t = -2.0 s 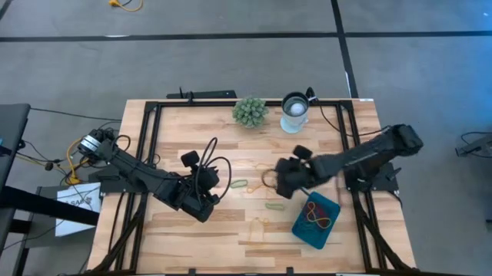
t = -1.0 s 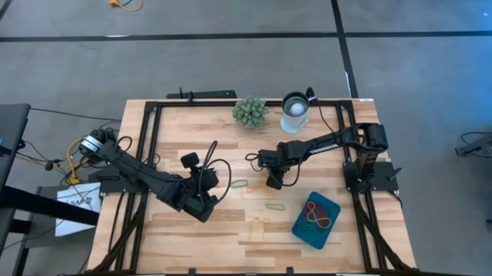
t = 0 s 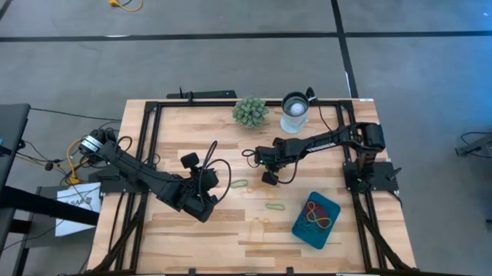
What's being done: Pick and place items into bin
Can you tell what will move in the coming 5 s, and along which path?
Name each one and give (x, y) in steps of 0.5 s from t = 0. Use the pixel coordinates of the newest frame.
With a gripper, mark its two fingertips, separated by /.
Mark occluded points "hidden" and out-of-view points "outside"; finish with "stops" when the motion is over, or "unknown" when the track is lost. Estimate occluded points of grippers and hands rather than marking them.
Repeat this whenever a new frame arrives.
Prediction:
yellow rubber band: (265, 168) (265, 168) (265, 167) hidden (313, 208) (314, 212) hidden hidden (319, 214) stops
robot's left gripper: (214, 169)/(215, 171) (214, 169)/(215, 171) (214, 168)/(215, 171) (214, 168)/(215, 170) (214, 167)/(215, 169) (214, 167)/(215, 169) (214, 167)/(215, 169) (210, 164)/(211, 166) (194, 145)/(195, 147) (216, 159)/(217, 161) (213, 161)/(214, 163)
robot's right gripper: (270, 165)/(270, 164) (270, 166)/(271, 162) (274, 164)/(274, 164) (301, 184)/(301, 184) (329, 205)/(329, 205) (325, 215)/(326, 214) (316, 218)/(319, 212) (300, 193)/(302, 186) (306, 160)/(309, 155) (275, 179)/(277, 175) (260, 186)/(262, 181)

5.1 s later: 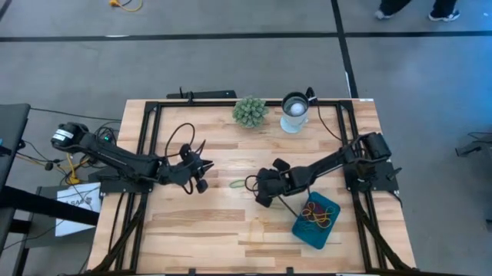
yellow rubber band: (262, 191) (262, 191) (262, 191) (280, 199) (297, 207) (314, 215) hidden hidden (319, 217) stops
yellow rubber band: (258, 231) (258, 231) (258, 231) (258, 231) (258, 231) (258, 231) (258, 231) (258, 231) (258, 231) (266, 228) (281, 222)
robot's left gripper: (213, 162)/(214, 164) (213, 166)/(214, 168) (213, 166)/(214, 168) (213, 166)/(214, 168) (213, 166)/(214, 168) (213, 166)/(214, 168) (212, 160)/(213, 162) (218, 165)/(218, 167) (219, 171)/(219, 173) stops
robot's right gripper: (261, 183)/(263, 178) (262, 186)/(264, 181) (262, 182)/(262, 181) (283, 184)/(284, 184) (324, 200)/(324, 200) (330, 209)/(330, 209) (316, 214)/(319, 210) (280, 221)/(281, 215) (268, 226)/(268, 220) (265, 223)/(265, 218) (274, 221)/(274, 221)

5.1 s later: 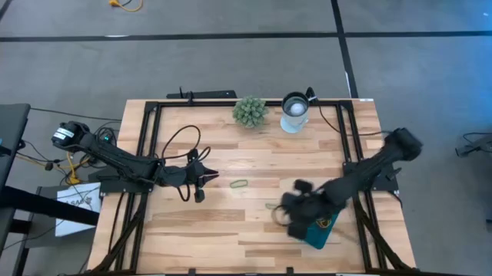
yellow rubber band: (285, 221) (316, 219) hidden (316, 221) stops
green rubber band: (239, 183) (239, 183) (239, 183) (239, 183) (239, 183) (239, 183) (239, 183) (239, 183) hidden hidden (279, 208)
robot's left gripper: (219, 173)/(219, 175) (218, 173)/(219, 175) (219, 172)/(219, 175) (219, 172)/(219, 174) (224, 172)/(225, 173) (242, 188)/(243, 190) (241, 185)/(242, 186) (240, 185)/(241, 187) (240, 186)/(240, 188) (247, 192)/(247, 192) (281, 205)/(281, 205)
robot's right gripper: (285, 213)/(285, 213) (326, 210)/(326, 210) (323, 218)/(325, 215) (313, 212)/(316, 206) (319, 169)/(322, 163) (310, 171)/(312, 168) (308, 165)/(310, 162) (305, 171)/(307, 167) (304, 164)/(306, 161) stops

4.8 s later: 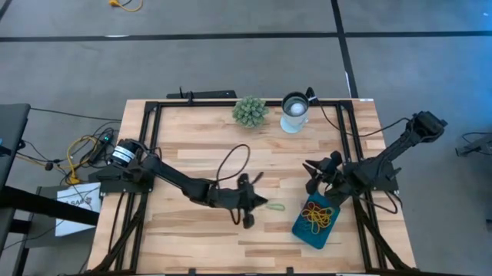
green rubber band: (266, 202) (294, 216) (310, 226) stops
robot's left gripper: (266, 200)/(266, 200) (298, 219)/(298, 219) (310, 230)/(310, 230) (309, 228)/(308, 233) (289, 206)/(288, 211) (252, 168)/(252, 174) (261, 190)/(261, 195) (259, 186)/(259, 190) (252, 183)/(253, 188) stops
robot's right gripper: (303, 164)/(305, 161) (304, 160)/(306, 157) (304, 160)/(307, 157) (304, 160)/(307, 157) (303, 163)/(306, 160) (303, 175)/(304, 172) (293, 189)/(294, 185) (279, 201)/(280, 197) (276, 207)/(276, 203) (275, 208)/(276, 204) (277, 204)/(277, 204)

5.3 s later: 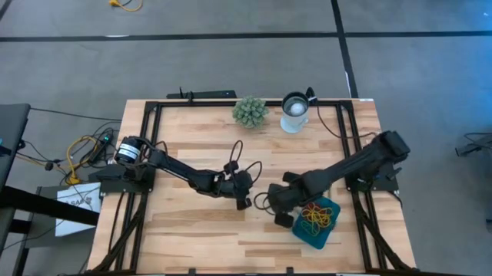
robot's left gripper: (251, 180)/(252, 185) (249, 181)/(250, 185) (249, 181)/(250, 186) (248, 183)/(250, 188) (242, 179)/(244, 184) (184, 152)/(185, 157) (187, 167)/(186, 173) (182, 170)/(181, 175) (189, 171)/(188, 176) (189, 167)/(189, 172) (189, 167)/(189, 172)
robot's right gripper: (278, 204)/(278, 204) (321, 205)/(321, 205) (319, 221)/(319, 221) (314, 222)/(315, 221) (315, 214)/(315, 213) (328, 163)/(329, 163) (313, 173)/(313, 173) (313, 170)/(313, 170) (309, 165)/(309, 165) stops

